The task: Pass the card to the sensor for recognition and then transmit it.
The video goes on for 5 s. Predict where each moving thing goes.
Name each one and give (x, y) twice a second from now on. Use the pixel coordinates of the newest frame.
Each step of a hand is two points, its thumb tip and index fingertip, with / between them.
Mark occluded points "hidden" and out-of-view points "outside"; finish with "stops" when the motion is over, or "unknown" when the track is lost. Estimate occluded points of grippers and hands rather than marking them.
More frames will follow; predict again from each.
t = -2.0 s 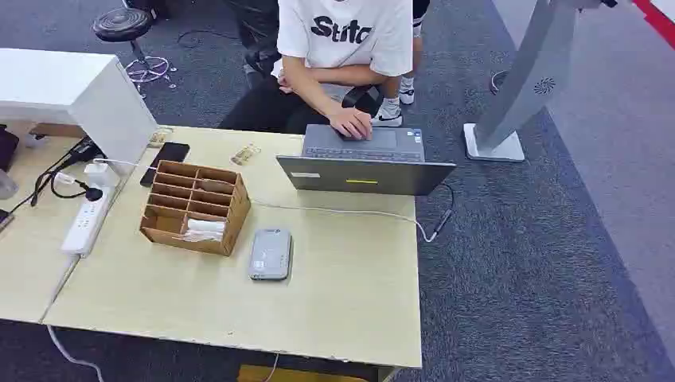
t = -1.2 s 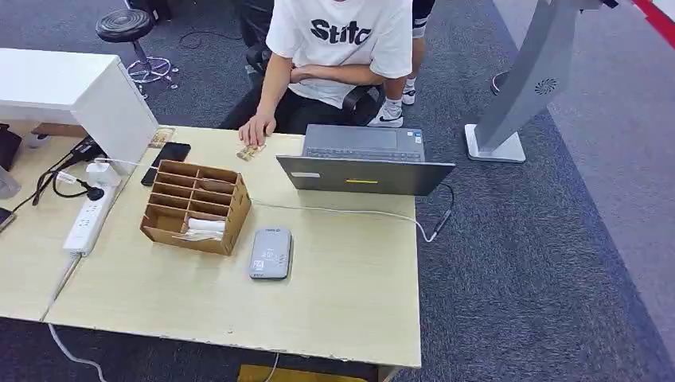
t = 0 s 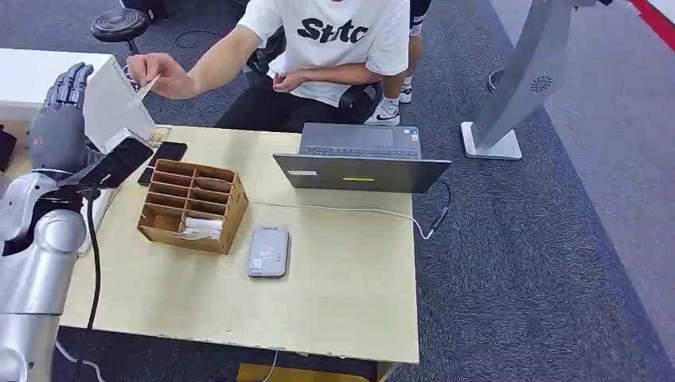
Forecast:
gold printed card: (142, 93) (161, 130) (146, 126) (188, 154) (224, 176) (241, 196) (258, 215) (263, 233) (264, 237) (256, 237) (233, 220)
grey robot hand: (109, 154)/(90, 66) (127, 148)/(115, 74) (139, 129)/(135, 114) (180, 158)/(174, 141) (217, 180)/(215, 164) (236, 198)/(236, 182) (255, 216)/(256, 200) (262, 235)/(265, 218) (262, 241)/(264, 224) (253, 240)/(255, 224) (231, 222)/(233, 207)
human hand on the left: (154, 77)/(142, 83) (176, 119)/(161, 122) (179, 116)/(169, 117) (230, 148)/(223, 153) (229, 145)/(221, 151) (294, 135)/(292, 146) (358, 126)/(362, 141) (374, 126)/(381, 142) stops

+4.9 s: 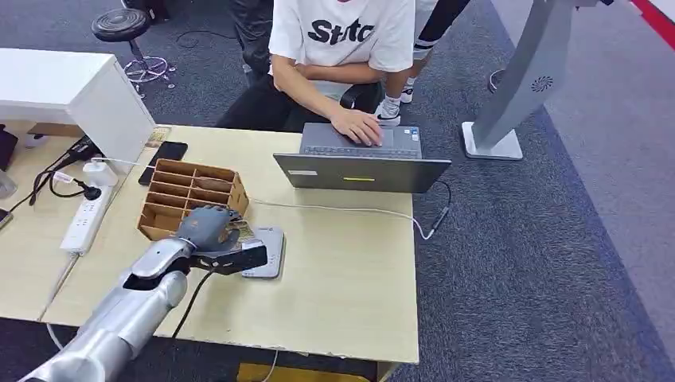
gold printed card: (237, 230) (204, 163) (176, 118) (156, 88) (163, 88) (241, 140) (250, 151) stops
grey robot hand: (235, 232)/(237, 216) (202, 166)/(202, 151) (171, 122)/(166, 103) (148, 94)/(143, 73) (138, 85)/(129, 48) (157, 102)/(120, 9) (180, 141)/(157, 53) (190, 188)/(187, 113) (190, 222)/(196, 156) (188, 240)/(193, 178) (186, 254)/(187, 198)
human hand on the left: (374, 127)/(380, 145) (339, 116)/(339, 135) (215, 86)/(204, 116) (142, 67)/(137, 96) (161, 84)/(160, 100) (237, 136)/(232, 143) (306, 124)/(304, 132) (359, 120)/(363, 134) (370, 122)/(376, 138) (369, 121)/(374, 136) (368, 119)/(372, 133)
human hand on the right: (283, 65)/(274, 79) (283, 67)/(275, 80) (279, 73)/(272, 83) (276, 77)/(271, 84) (273, 78)/(269, 84) (274, 76)/(271, 83) (282, 65)/(282, 77) (287, 66)/(285, 78) stops

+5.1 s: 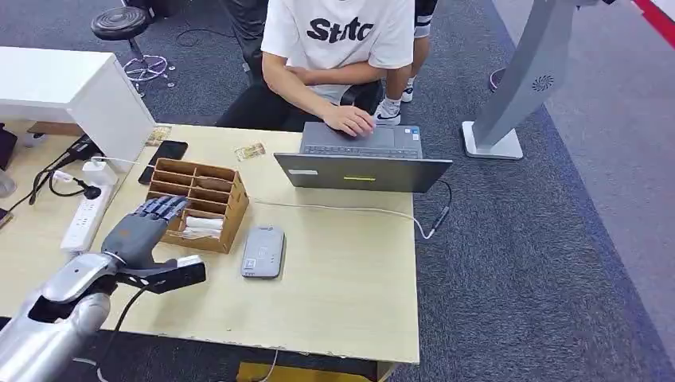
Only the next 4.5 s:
tan card: (190, 235) (191, 236) (193, 236) (196, 234) (187, 215) (169, 183) (146, 141) (149, 119) hidden hidden
grey robot hand: (186, 256)/(187, 201) (188, 250)/(190, 213) (190, 243)/(193, 225) (192, 239)/(195, 225) (185, 219)/(186, 207) (167, 187)/(168, 173) (141, 147)/(142, 132) (154, 145)/(140, 93) (140, 180)/(93, 121) (120, 225)/(35, 166)
human hand on the left: (368, 119)/(371, 133) (307, 126)/(301, 136) (245, 133)/(230, 140) (212, 157)/(197, 163) (201, 166)/(188, 171) (154, 145)/(134, 165) (147, 131)/(140, 146) (138, 108)/(136, 125) (201, 100)/(199, 114) (283, 96)/(280, 104)
human hand on the right: (288, 66)/(285, 78) (284, 67)/(278, 81) (280, 68)/(271, 84) (277, 70)/(267, 84) (274, 71)/(266, 82) (272, 73)/(266, 82) (273, 76)/(267, 83) (272, 77)/(267, 84) (278, 84)/(275, 92) (286, 93)/(285, 101)

